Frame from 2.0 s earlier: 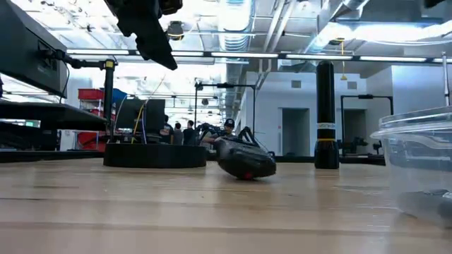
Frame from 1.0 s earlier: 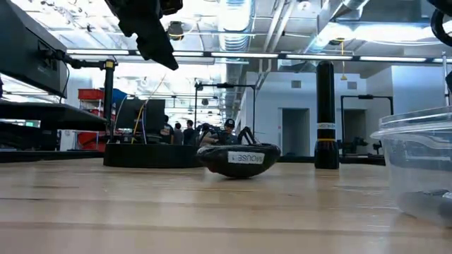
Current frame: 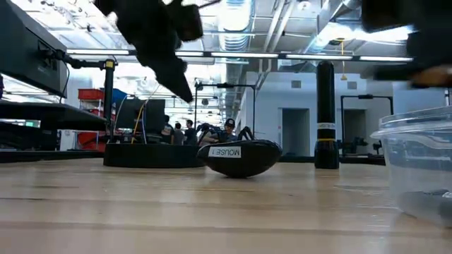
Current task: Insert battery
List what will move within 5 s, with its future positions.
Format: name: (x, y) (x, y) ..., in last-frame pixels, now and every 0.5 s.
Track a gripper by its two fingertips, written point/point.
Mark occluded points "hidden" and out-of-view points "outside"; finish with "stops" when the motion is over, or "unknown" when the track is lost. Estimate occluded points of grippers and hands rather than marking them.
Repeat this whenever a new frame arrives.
black and copper battery: (410, 74) (277, 132) (267, 147) (264, 133) (261, 118) (259, 106) hidden hidden hidden hidden hidden
left gripper: (189, 102)/(192, 99) (204, 148)/(208, 145) (205, 157)/(208, 154) (201, 146)/(205, 143) (197, 135)/(201, 132) (194, 126)/(198, 123) outside outside outside outside outside
right gripper: (410, 80)/(412, 70) (273, 134)/(283, 128) (265, 149)/(273, 145) (263, 134)/(270, 130) (261, 119)/(268, 115) (260, 107)/(266, 104) outside outside outside outside outside

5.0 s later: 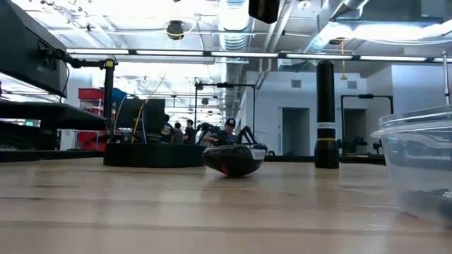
black computer mouse: (235, 160) (237, 160) (237, 160) (237, 160) (237, 160) (237, 160) (237, 160) (238, 158) (235, 159) (226, 155) (227, 155)
black and copper battery: hidden hidden hidden hidden hidden hidden hidden (256, 128) (251, 132) (239, 140) (242, 143)
left gripper: outside outside outside outside outside outside outside (182, 140)/(186, 135) (198, 147)/(202, 143) (201, 163)/(208, 147) (202, 164)/(210, 147)
right gripper: outside outside outside outside outside outside outside (244, 135)/(251, 136) (238, 138)/(245, 139) (229, 139)/(238, 141) (230, 140)/(246, 143)

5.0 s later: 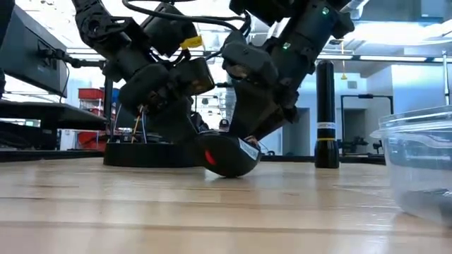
black computer mouse: (227, 155) (231, 157) (227, 160) (228, 160) (228, 160) (234, 159) (236, 161) (233, 161) (234, 161) (234, 159) (230, 151)
black and copper battery: (242, 143) (243, 143) (245, 144) (247, 146) (247, 146) (252, 146) (253, 146) (252, 145) (253, 145) (250, 147) (245, 155)
left gripper: (202, 164)/(210, 147) (202, 164)/(210, 147) (201, 146)/(206, 141) (203, 140)/(208, 137) (207, 140)/(213, 138) (207, 149)/(216, 141) (206, 151)/(216, 142) (206, 149)/(216, 141) (207, 149)/(218, 141) (209, 146)/(221, 139) (209, 144)/(221, 135)
right gripper: (230, 140)/(246, 143) (231, 131)/(241, 140) (299, 75)/(311, 90) (269, 95)/(281, 111) (256, 117)/(263, 126) (257, 131)/(263, 135) (262, 127)/(267, 133) (267, 130)/(272, 135) (268, 138)/(273, 143) (260, 140)/(265, 146) (247, 152)/(255, 162)

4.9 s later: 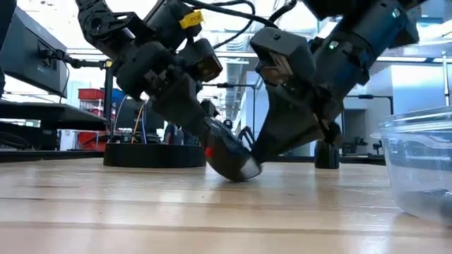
black computer mouse: (232, 150) (222, 155) (213, 161) (210, 159) (180, 158) (164, 159) (154, 159) (140, 160) (177, 154) (161, 147) (123, 154)
black and copper battery: (245, 155) hidden hidden hidden hidden hidden hidden hidden hidden hidden (189, 111)
left gripper: (211, 143)/(222, 134) (200, 148)/(214, 139) (188, 153)/(206, 144) (179, 155)/(201, 145) (195, 142)/(212, 136) (156, 114)/(170, 107) (101, 85)/(113, 74) (88, 157)/(95, 150) (133, 181)/(141, 176) (132, 181)/(141, 177) (143, 161)/(154, 156)
right gripper: (251, 156)/(256, 162) (233, 138)/(251, 164) (216, 121)/(245, 167) (194, 123)/(232, 171) (186, 140)/(210, 166) (182, 132)/(204, 167) (178, 119)/(203, 170) (186, 116)/(212, 176) (166, 111)/(198, 169) (133, 107)/(169, 155) (144, 89)/(162, 164)

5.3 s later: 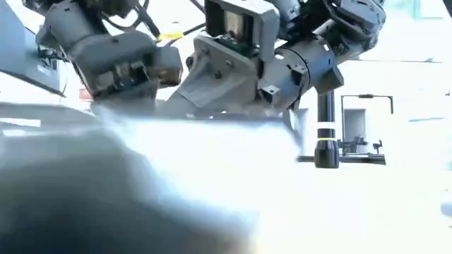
black computer mouse: (106, 198) (219, 201) (234, 183) (222, 164) (182, 155) (124, 164) (66, 173) (42, 168) (42, 155) (42, 141) (133, 145)
left gripper: (141, 162)/(152, 157) (88, 127)/(102, 121) (25, 165)/(62, 118) (0, 175)/(34, 125) (1, 169)/(28, 136) (4, 169)/(44, 139) (6, 169)/(61, 143) (9, 166)/(67, 143) (11, 161)/(67, 140) (14, 155)/(67, 138) (49, 143)/(80, 140)
right gripper: (146, 123)/(166, 162) (227, 86)/(254, 106) (215, 55)/(242, 96) (208, 53)/(228, 116) (196, 65)/(200, 153) (175, 68)/(153, 184) (154, 71)/(105, 214) (127, 107)/(91, 223) (97, 164)/(98, 216) (67, 222)/(106, 210) (155, 173)/(177, 186)

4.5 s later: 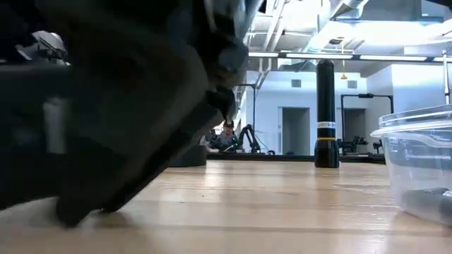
black computer mouse: (42, 141) (133, 145) (187, 150) (185, 157) (184, 159) (213, 160) (261, 160) stops
round black dish: (155, 155) (155, 155) (155, 155) (155, 155) (155, 155) (155, 155) (155, 155) (155, 155) (155, 155) (157, 86) (158, 16)
left gripper: (14, 155)/(67, 138) (49, 143)/(80, 140) (70, 130)/(85, 134) (70, 117)/(80, 114) (55, 82)/(64, 77) (52, 64)/(60, 61) (62, 68)/(70, 65) (87, 108)/(100, 106) (111, 149)/(130, 147) outside outside
right gripper: (67, 222)/(106, 210) (155, 173)/(177, 186) (195, 126)/(211, 151) (162, 80)/(186, 99) (124, 100)/(145, 107) (158, 133)/(170, 133) (242, 147)/(246, 144) outside outside outside outside

